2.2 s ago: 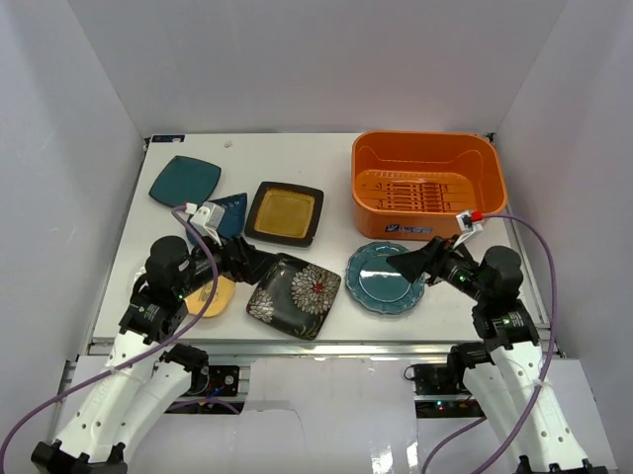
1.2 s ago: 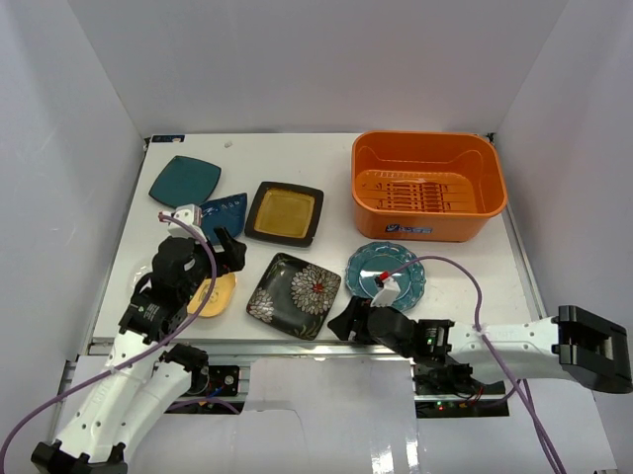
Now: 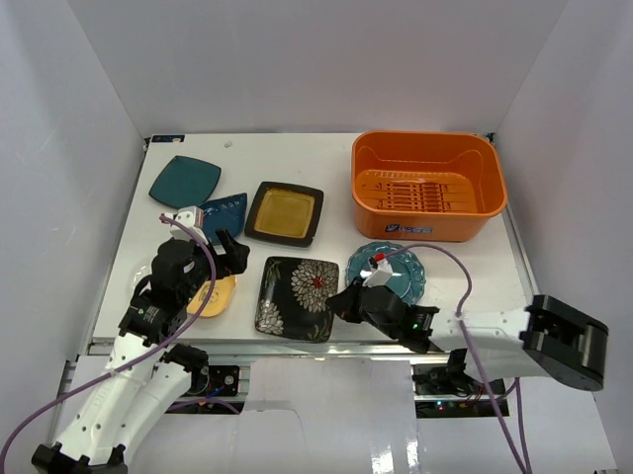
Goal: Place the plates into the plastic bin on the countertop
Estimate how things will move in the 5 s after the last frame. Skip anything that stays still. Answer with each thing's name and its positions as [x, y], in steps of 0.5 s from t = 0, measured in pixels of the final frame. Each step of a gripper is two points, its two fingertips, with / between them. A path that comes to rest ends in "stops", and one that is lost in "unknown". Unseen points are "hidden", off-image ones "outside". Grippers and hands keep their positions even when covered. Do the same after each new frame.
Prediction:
black floral square plate: [297, 298] [337, 242] [388, 198] [419, 177] [418, 191] stops
round teal scalloped plate: [385, 277] [385, 277] [385, 277] [385, 277] [385, 277] [383, 281] [379, 290] [352, 296] [339, 286] [363, 232] [414, 165]
robot's left gripper: [216, 251]/[247, 247] [237, 251]/[264, 249] [287, 276]/[304, 273] [318, 282]/[339, 280] [335, 279]/[357, 277] [356, 273]/[361, 273] [353, 276]/[353, 276] [314, 270]/[314, 270] [310, 268]/[310, 268] [272, 237]/[295, 239] [258, 252]/[285, 242]
robot's right gripper: [328, 299]/[328, 299] [395, 171]/[396, 171] [450, 158]/[451, 158] [447, 183]/[447, 183] [433, 186]/[454, 195] [428, 173]/[452, 185] [396, 224]/[418, 227] [372, 263]/[387, 257] [355, 280]/[364, 272] [358, 239]/[361, 238] [431, 177]/[435, 179]

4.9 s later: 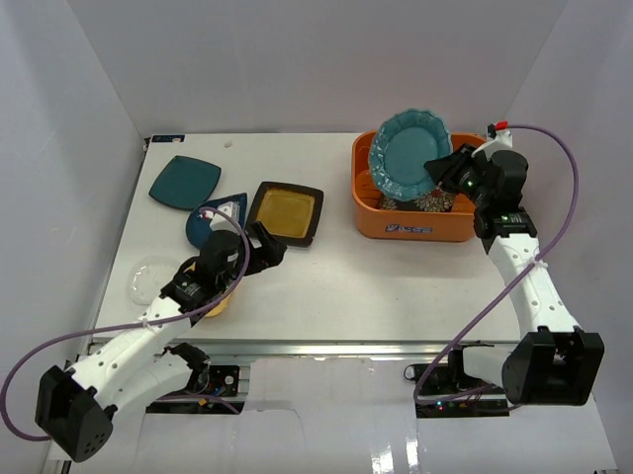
round teal scalloped plate: [409, 155] [426, 189] [421, 197] stops
amber square plate with dark rim: [285, 213] [285, 213] [285, 213] [286, 211] [291, 202] [275, 215] [273, 198] [303, 223] [366, 190] [423, 171] [420, 192]
robot's left gripper: [257, 253]/[284, 245] [261, 250]/[286, 236] [264, 252]/[285, 234] [272, 241]/[284, 228] [279, 219]/[279, 219] [255, 231]/[255, 231] [242, 219]/[242, 219] [269, 233]/[269, 233] [247, 214]/[269, 221] [239, 248]/[268, 253] [238, 247]/[268, 250]
robot's right gripper: [425, 164]/[429, 165] [439, 197]/[443, 199] [433, 183]/[452, 200] [433, 181]/[452, 191] [419, 196]/[437, 202] [349, 218]/[366, 213] [322, 196]/[339, 187] [319, 200]/[321, 198] [395, 157]/[396, 158] [450, 169]/[452, 171] [443, 190]/[447, 193]

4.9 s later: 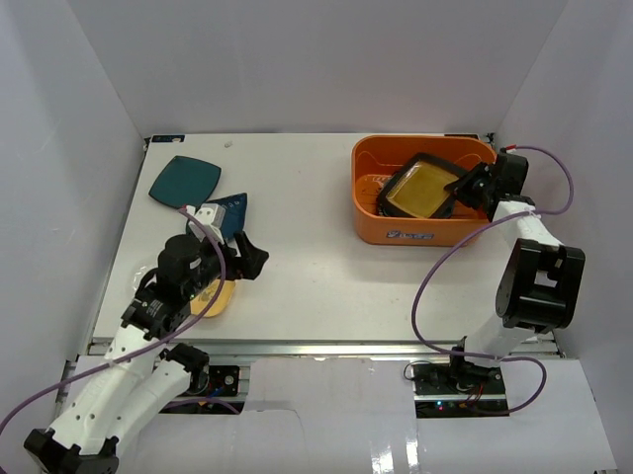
blue leaf-shaped plate: [217, 220] [217, 220] [217, 220] [217, 220] [222, 209] [224, 214] [233, 200] [235, 164] [274, 137] [361, 162] [408, 173]
small yellow plate: [205, 288] [205, 288] [205, 288] [205, 288] [205, 288] [205, 288] [209, 288] [261, 265] [408, 169] [422, 187] [420, 189]
robot's left gripper: [238, 250]/[267, 253] [234, 233]/[265, 230] [201, 227]/[228, 212] [180, 236]/[197, 221] [196, 227]/[196, 227] [199, 226]/[199, 226] [206, 215]/[206, 215] [204, 181]/[204, 181] [237, 152]/[237, 152] [324, 165]/[324, 165] [379, 169]/[379, 169]
robot's right gripper: [447, 187]/[449, 190] [440, 177]/[461, 195] [429, 166]/[454, 179] [348, 219]/[367, 216] [288, 288]/[306, 277] [232, 285]/[256, 277] [233, 284]/[237, 283] [287, 251]/[288, 251] [441, 170]/[441, 171] [444, 189]/[467, 202] [506, 152]/[522, 165]

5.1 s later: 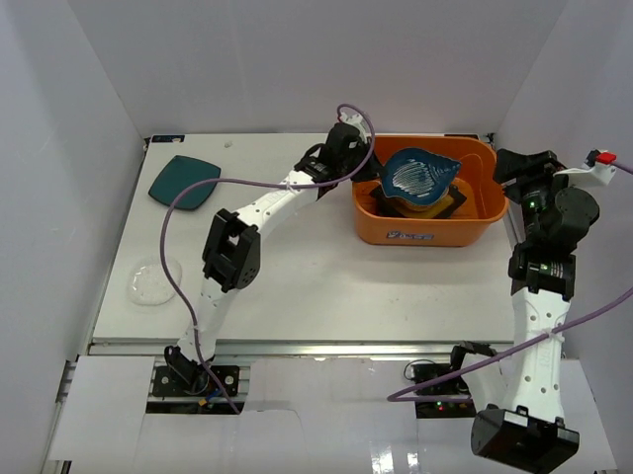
dark teal square plate: [185, 183] [185, 183] [185, 183] [185, 183] [185, 182] [189, 171] [195, 186] [205, 166] [245, 167] [272, 170] [414, 163]
robot's left gripper: [385, 172]/[385, 172] [386, 172]/[411, 168] [226, 117]/[249, 103] [175, 217]/[184, 192] [190, 220]/[194, 198] [195, 200]/[196, 198] [193, 202]/[194, 201] [200, 201]/[200, 199] [224, 202]/[224, 201] [245, 206]/[246, 201] [257, 226]/[270, 229]
robot's right gripper: [501, 150]/[517, 162] [470, 167]/[484, 176] [399, 184]/[414, 183] [290, 259]/[305, 249] [279, 270]/[294, 259] [274, 268]/[290, 258] [277, 260]/[297, 248] [272, 221]/[293, 214] [285, 174]/[303, 174] [295, 169]/[295, 169] [438, 165]/[440, 166]

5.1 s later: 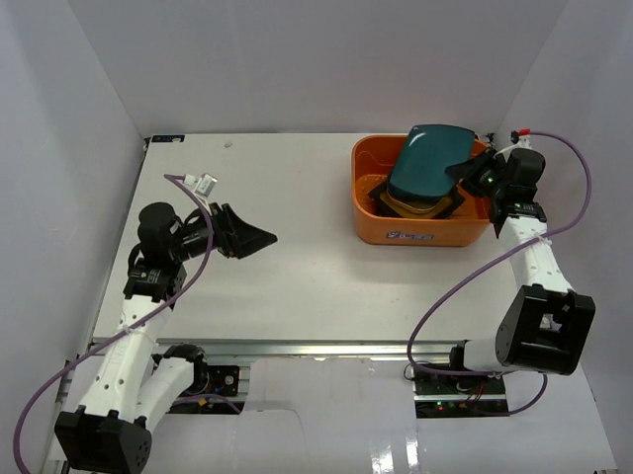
dark teal square plate: [431, 162] [424, 181] [420, 190] stops
clear glass plate: hidden hidden hidden [154, 280] [154, 280] [173, 273] [226, 242] [303, 193] [392, 132] [416, 178] [417, 179]
robot's left gripper: [263, 232]/[275, 236] [271, 247]/[286, 259] [250, 232]/[274, 233] [178, 263]/[206, 241] [162, 281]/[186, 259] [176, 263]/[176, 263] [252, 237]/[252, 237] [317, 201]/[317, 201] [412, 155]/[412, 155] [428, 174]/[441, 186] [389, 125]/[421, 145]
robot's right gripper: [446, 169]/[448, 170] [434, 187]/[452, 202] [404, 163]/[430, 173] [303, 235]/[327, 227] [302, 260]/[323, 248] [291, 277]/[311, 262] [325, 215]/[348, 205] [355, 195]/[381, 191] [460, 186]/[460, 186] [454, 198]/[455, 198] [437, 200]/[447, 202]

